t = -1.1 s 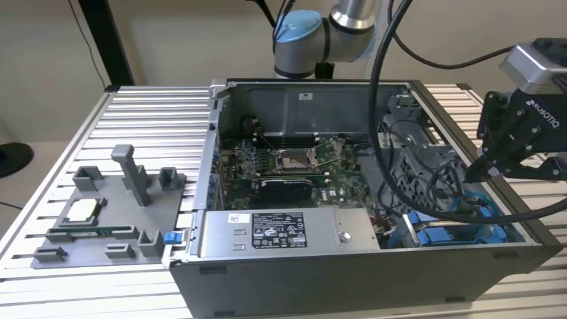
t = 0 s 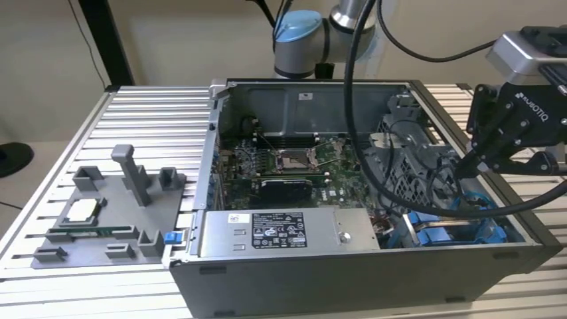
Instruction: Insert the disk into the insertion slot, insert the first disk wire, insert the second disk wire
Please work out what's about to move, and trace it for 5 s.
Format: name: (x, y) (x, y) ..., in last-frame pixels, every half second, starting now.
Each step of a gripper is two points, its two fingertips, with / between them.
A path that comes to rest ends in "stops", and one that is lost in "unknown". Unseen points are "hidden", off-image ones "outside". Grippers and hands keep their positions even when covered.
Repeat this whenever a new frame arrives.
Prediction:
gripper: (464, 171)/(464, 171) (458, 173)/(458, 173) (456, 178)/(456, 178) (456, 182)/(456, 182) (457, 187)/(457, 187) (457, 191)/(457, 191) (457, 191)/(457, 191) (457, 192)/(457, 192) (457, 194)/(457, 194) stops

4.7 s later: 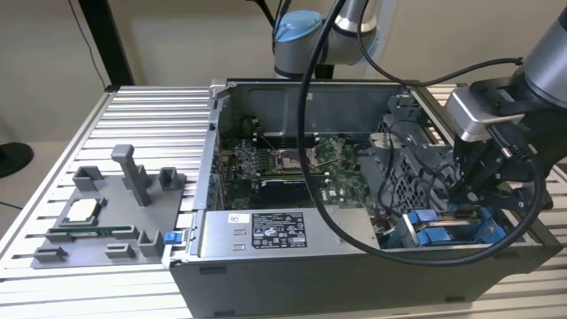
gripper: (459, 197)/(459, 197) (459, 199)/(459, 199) (460, 202)/(460, 202) (460, 204)/(460, 204) (459, 204)/(459, 204) (458, 205)/(458, 205) (458, 206)/(458, 206) (456, 209)/(456, 209) (447, 174)/(479, 231) (455, 163)/(490, 220) (461, 153)/(498, 211)

